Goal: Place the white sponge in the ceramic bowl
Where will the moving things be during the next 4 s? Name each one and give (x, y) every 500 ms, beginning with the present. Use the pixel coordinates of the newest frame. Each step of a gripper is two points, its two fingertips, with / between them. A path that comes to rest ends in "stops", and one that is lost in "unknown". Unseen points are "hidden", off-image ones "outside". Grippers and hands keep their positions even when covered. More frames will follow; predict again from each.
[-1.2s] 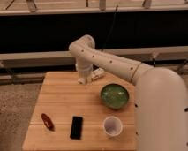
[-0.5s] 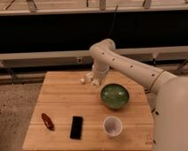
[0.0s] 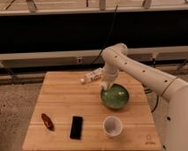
white sponge: (106, 85) (108, 88) (109, 88) (109, 89) (110, 89) (110, 89) (110, 90) (111, 94) (111, 98)
robot's right gripper: (106, 88)/(105, 87) (109, 90)/(108, 89) (109, 91)/(108, 90) (110, 91)/(109, 90) (110, 91)/(109, 90) (114, 95)/(105, 87) (117, 97)/(103, 85) stops

